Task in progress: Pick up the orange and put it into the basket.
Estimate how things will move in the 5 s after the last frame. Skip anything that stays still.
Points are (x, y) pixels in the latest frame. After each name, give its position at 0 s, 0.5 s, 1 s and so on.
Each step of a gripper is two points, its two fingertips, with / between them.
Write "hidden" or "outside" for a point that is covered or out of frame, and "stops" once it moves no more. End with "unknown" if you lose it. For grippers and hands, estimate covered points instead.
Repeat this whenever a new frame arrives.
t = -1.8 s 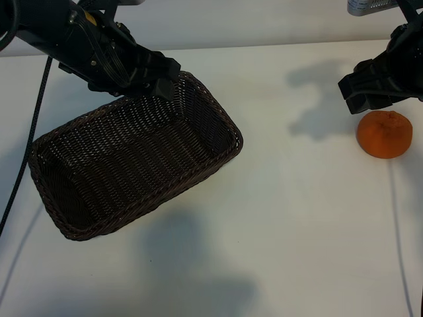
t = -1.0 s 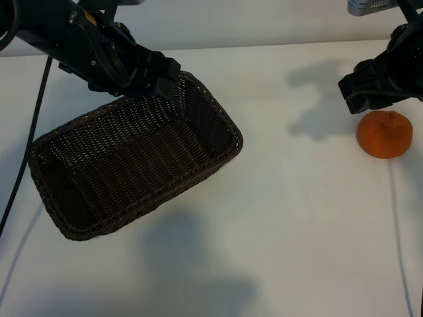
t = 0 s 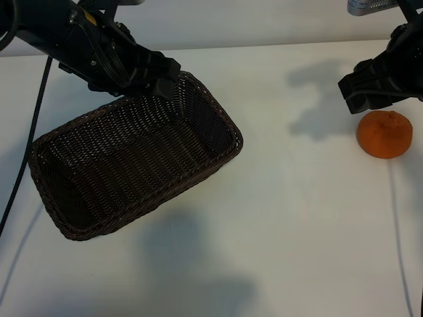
dark brown wicker basket: (135, 156) (135, 156) (135, 156) (135, 156) (135, 156) (135, 156) (135, 156) (135, 156) (135, 155) (136, 153) (158, 149)
robot's left gripper: (141, 89)/(172, 92) (126, 99)/(158, 100) (44, 110)/(84, 108) outside/(33, 181) outside/(32, 177) (26, 197)/(60, 181) (43, 207)/(75, 192) (43, 217)/(72, 200) (50, 215)/(69, 203) (60, 205)/(70, 199) (83, 197)/(90, 192)

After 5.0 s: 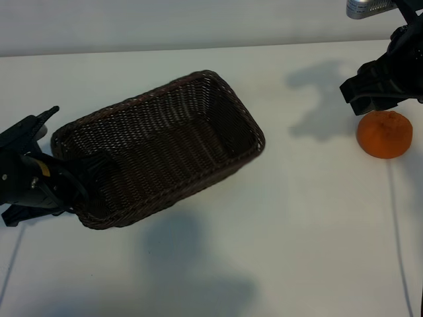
dark brown wicker basket: (158, 150) (161, 142) (164, 134) (180, 107) (215, 89) (235, 105) (239, 128) (243, 122) (247, 116) (250, 115) (252, 117)
robot's left gripper: (82, 197)/(89, 192) (81, 185)/(89, 181) (78, 166)/(86, 162) (82, 136)/(89, 132) (127, 107)/(134, 104) (156, 119)/(163, 117) (159, 131)/(166, 130) (162, 121)/(169, 119) (170, 127)/(177, 125) (172, 128)/(178, 126) (160, 130)/(191, 118)

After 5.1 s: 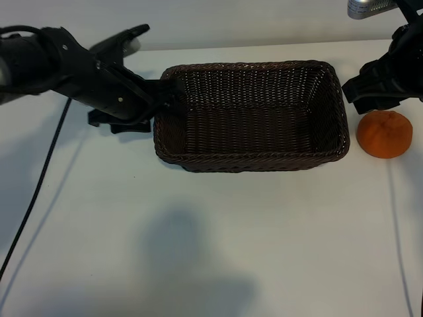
robot's left gripper: (153, 124)/(185, 114) (125, 110)/(160, 103) (51, 85)/(90, 83) outside/(6, 74) outside outside outside outside outside outside outside
robot's right gripper: (360, 106)/(389, 96) (360, 107)/(390, 97) (360, 107)/(390, 97) (360, 107)/(390, 97) (360, 107)/(390, 97) (360, 107)/(390, 97) (360, 107)/(390, 97) (360, 107)/(390, 97) (360, 107)/(390, 97) (363, 99)/(394, 90) (378, 91)/(415, 84)

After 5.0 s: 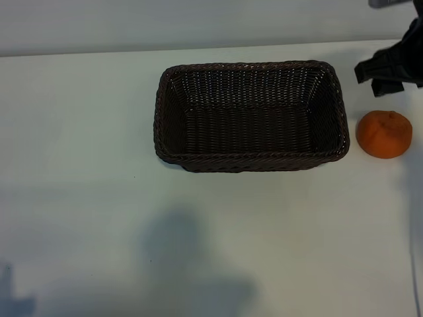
orange: (385, 134) (385, 134) (385, 134) (385, 134) (385, 134) (385, 135) (389, 125) (400, 84) (353, 83) (296, 91) (281, 117)
robot's right gripper: (378, 91)/(415, 84) (373, 115)/(406, 109) (368, 113)/(401, 111) (383, 115)/(416, 114) (376, 114)/(408, 114) (373, 125)/(403, 124) (386, 130)/(391, 130) (406, 63)/(412, 63) (356, 68)/(361, 67) (284, 78)/(289, 76) (276, 106)/(281, 104)

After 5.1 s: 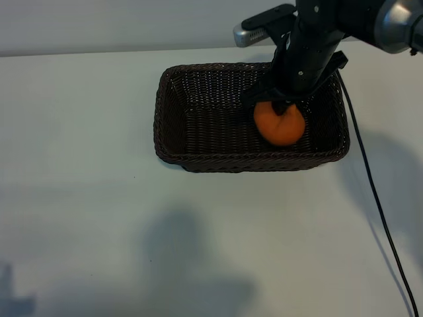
orange: (280, 122) (278, 127) (276, 132) (275, 133) stops
robot's right gripper: (276, 109)/(281, 107) (274, 121)/(279, 119) (258, 126)/(287, 115) (251, 93)/(280, 82) (277, 63)/(308, 54) (396, 37)/outside (404, 36)/outside outside outside outside outside

